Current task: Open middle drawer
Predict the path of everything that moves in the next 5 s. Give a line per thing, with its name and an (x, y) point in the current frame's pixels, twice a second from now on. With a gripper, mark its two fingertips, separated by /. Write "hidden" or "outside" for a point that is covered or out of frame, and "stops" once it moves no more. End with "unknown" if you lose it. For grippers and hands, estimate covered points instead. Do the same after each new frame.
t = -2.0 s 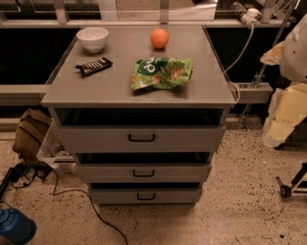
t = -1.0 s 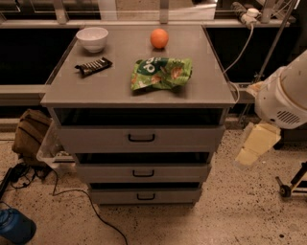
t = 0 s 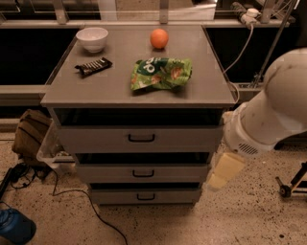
robot gripper: (224, 115)/(212, 188) (205, 130)/(192, 198) (198, 135)/(185, 201) (188, 146)/(174, 210) (179, 160)/(161, 223) (178, 155)/(159, 216) (175, 153)/(155, 212) (174, 153)/(152, 206) (173, 152)/(152, 199) (173, 152)/(152, 199) (171, 156)/(150, 201)

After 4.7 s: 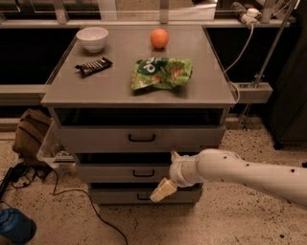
gray drawer with black handle: (143, 168) (143, 168) (143, 168) (143, 168) (143, 168) (143, 168) (143, 168) (143, 169) (143, 173) (143, 176) (143, 177)
robot gripper: (173, 152)/(153, 199) (170, 157)/(149, 202) (167, 162)/(145, 205) (172, 156)/(149, 196) (172, 155)/(150, 192) (169, 155)/(148, 191) (168, 156)/(147, 191) (167, 156)/(147, 194) (163, 164)/(146, 204) (160, 170)/(146, 212) (160, 170)/(145, 213)

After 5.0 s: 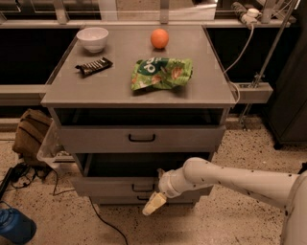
gray drawer with black handle: (143, 177) (143, 179) (143, 181) (143, 185) (143, 188) (143, 188) (143, 188) (143, 188) (143, 188) (143, 189) (143, 190)
robot gripper: (160, 170)/(145, 213) (160, 174)/(145, 217) (159, 180)/(145, 225) (159, 188)/(146, 235) (158, 196)/(147, 243) (158, 194)/(146, 243) (159, 186)/(145, 237) (158, 181)/(145, 230) (156, 186)/(144, 233) (156, 191)/(145, 237) (155, 197)/(146, 242)

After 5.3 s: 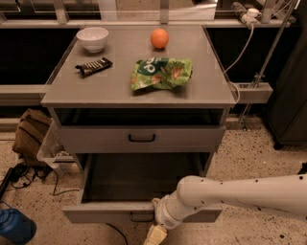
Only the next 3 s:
robot gripper: (155, 201)/(146, 243) (152, 199)/(143, 243) (148, 197)/(139, 243) (146, 197)/(138, 243) (147, 202)/(140, 243) (148, 206)/(142, 243) (149, 209)/(143, 243)

